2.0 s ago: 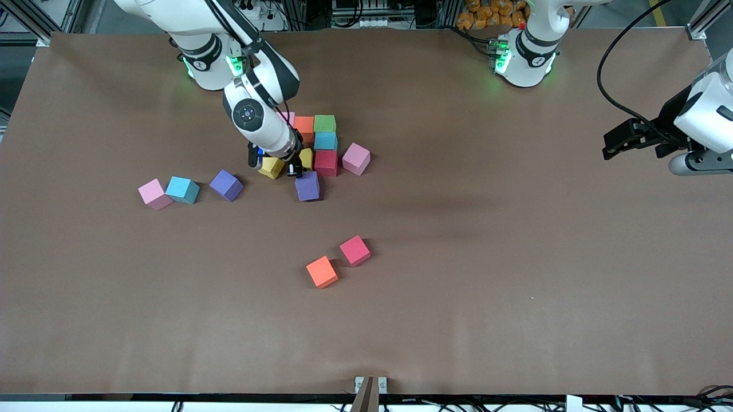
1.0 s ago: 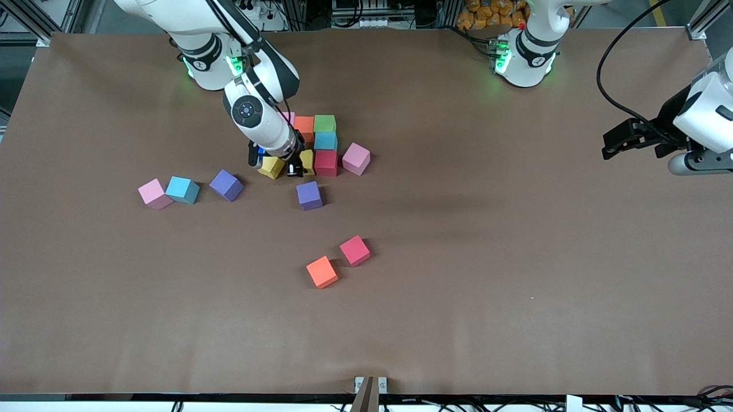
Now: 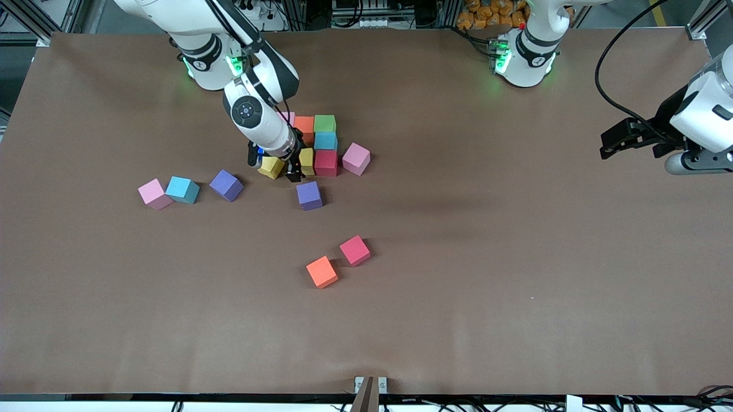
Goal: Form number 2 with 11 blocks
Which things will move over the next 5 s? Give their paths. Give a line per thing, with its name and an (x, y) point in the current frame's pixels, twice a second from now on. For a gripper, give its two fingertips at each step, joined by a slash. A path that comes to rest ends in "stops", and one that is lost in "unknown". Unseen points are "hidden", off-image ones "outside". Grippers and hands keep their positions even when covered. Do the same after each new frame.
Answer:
robot's left gripper: (603, 155)/(652, 153) (603, 155)/(652, 153) (576, 150)/(625, 151) (486, 139)/(530, 149) (450, 156)/(491, 169) (392, 163)/(428, 172) (374, 160)/(407, 165) (378, 162)/(412, 166) stops
robot's right gripper: (303, 150)/(302, 176) (302, 150)/(301, 177) (301, 145)/(300, 172) (300, 143)/(300, 170) (289, 154)/(290, 183) (291, 177)/(294, 206) (278, 175)/(280, 204) (270, 160)/(268, 189) (266, 157)/(259, 184) stops

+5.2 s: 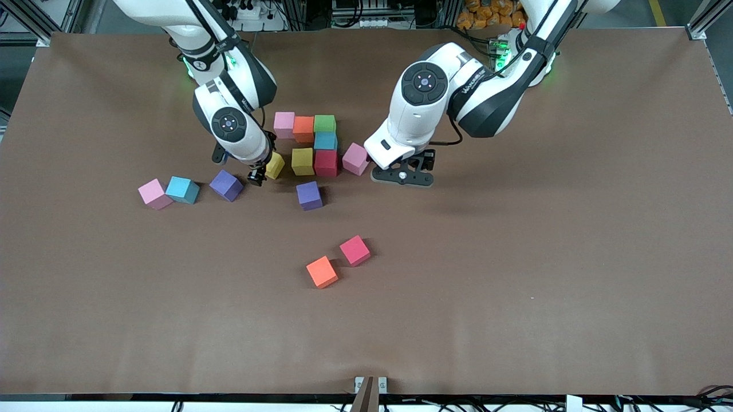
robot's right gripper: (272, 151)/(263, 178) (273, 149)/(265, 175) (274, 150)/(267, 173) (274, 153)/(271, 171) (285, 146)/(285, 162) (282, 146)/(283, 162) (278, 152)/(279, 168) stops

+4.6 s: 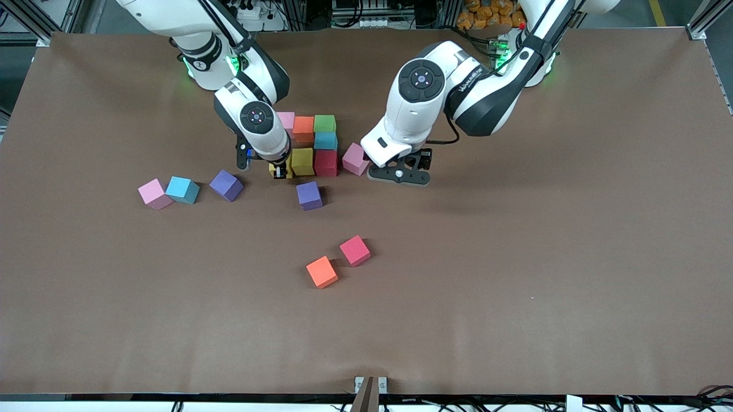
robot's left gripper: (375, 165)/(411, 170) (375, 165)/(410, 170) (375, 165)/(410, 170) (357, 173)/(390, 178) (355, 180)/(386, 186) (355, 178)/(384, 187) (352, 167)/(378, 182) (347, 158)/(372, 174) (344, 149)/(369, 163) stops
robot's right gripper: (283, 156)/(283, 173) (283, 154)/(283, 171) (283, 154)/(283, 171) (283, 148)/(284, 175) (283, 147)/(283, 174) (282, 146)/(283, 174) (279, 148)/(280, 176) (255, 159)/(259, 189) (221, 169)/(234, 196) (214, 168)/(239, 188) (215, 173)/(242, 186)

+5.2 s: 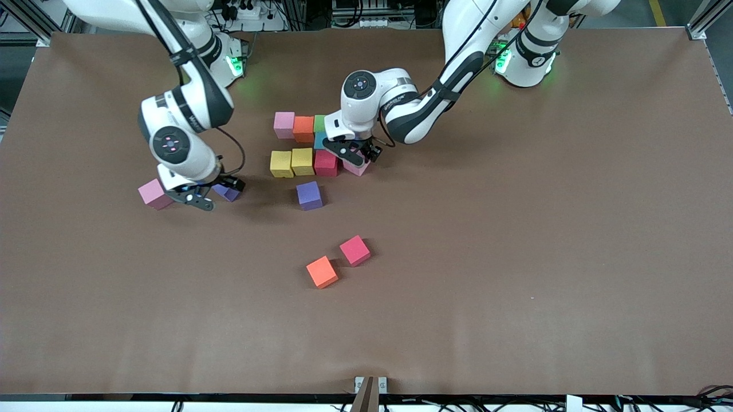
purple block: (227, 185) (227, 185) (227, 186) (234, 188) (253, 190) (278, 187) (282, 182) stops
light pink block: (356, 159) (355, 160) (356, 165) (345, 171) (332, 182) (337, 197) (352, 203) stops
robot's left gripper: (350, 150)/(366, 160) (349, 151)/(363, 159) (354, 154)/(370, 160) (335, 158)/(354, 161) (316, 174)/(335, 173) (326, 188)/(346, 188) (341, 193)/(361, 195) stops
robot's right gripper: (207, 176)/(235, 188) (203, 181)/(231, 191) (209, 180)/(235, 189) (219, 184)/(236, 190) (244, 190)/(263, 191) (272, 185)/(289, 184) (277, 184)/(293, 181) (269, 184)/(286, 182) (269, 184)/(286, 183) (271, 183)/(288, 182) (270, 182)/(292, 181)

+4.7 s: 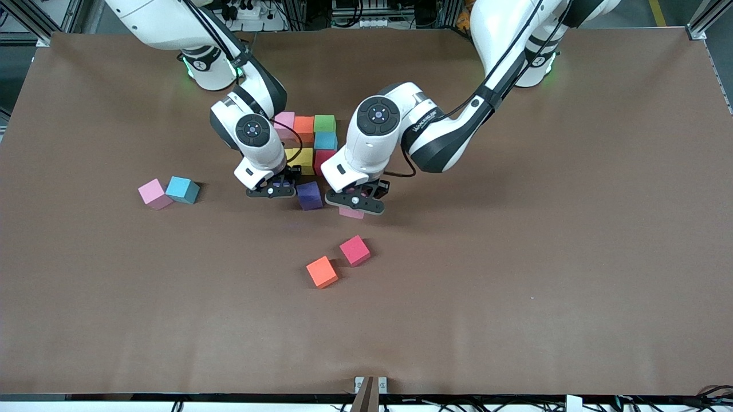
purple block: (309, 196) (309, 196) (309, 199) (309, 200) (309, 200) (309, 200) hidden (300, 206) (275, 221) (278, 216) (281, 209)
light pink block: (353, 205) (353, 205) (353, 205) (353, 205) (354, 205) (368, 206) (391, 200) (395, 195) (392, 193) stops
robot's left gripper: (345, 193)/(364, 198) (345, 193)/(364, 198) (345, 193)/(364, 198) (345, 193)/(364, 198) (345, 193)/(364, 198) (357, 195)/(376, 201) (394, 185)/(412, 194) (391, 181)/(409, 190) (389, 179)/(407, 188) stops
robot's right gripper: (272, 182)/(289, 181) (266, 181)/(295, 180) (268, 188)/(298, 186) (270, 197)/(301, 194) (291, 198)/(321, 191) (293, 203)/(322, 194) (295, 204)/(321, 195) (296, 207)/(315, 201) (266, 223)/(284, 222) (269, 212)/(286, 213) (272, 208)/(289, 210)

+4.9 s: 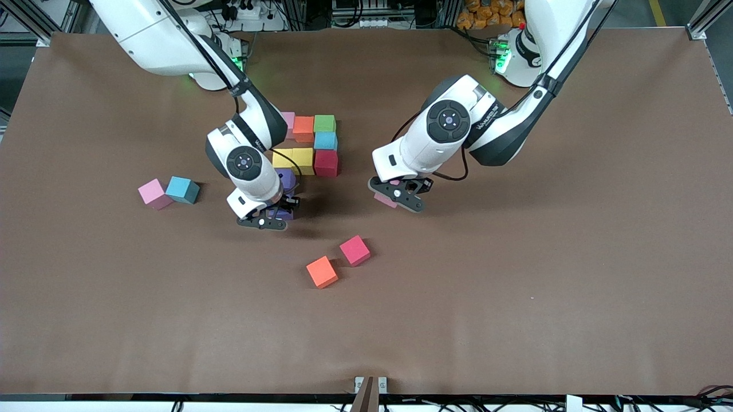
light pink block: (387, 193) (387, 193) (387, 193) (388, 196) (383, 209) (373, 225) (355, 236) (329, 225) (322, 211) (316, 203) (309, 203)
robot's left gripper: (384, 179)/(402, 188) (384, 179)/(402, 188) (384, 179)/(402, 188) (385, 181)/(403, 190) (380, 194)/(397, 204) (372, 209)/(388, 223) (360, 224)/(371, 241) (331, 210)/(337, 229) (329, 200)/(333, 218) (323, 191)/(325, 207) (315, 193)/(316, 209)
robot's right gripper: (272, 209)/(289, 210) (271, 205)/(288, 207) (272, 204)/(289, 205) (272, 203)/(289, 204) (265, 199)/(294, 202) (258, 206)/(288, 210) (208, 209)/(239, 220) (183, 211)/(214, 221) (163, 199)/(194, 206) (164, 185)/(194, 191) (166, 182)/(195, 187)

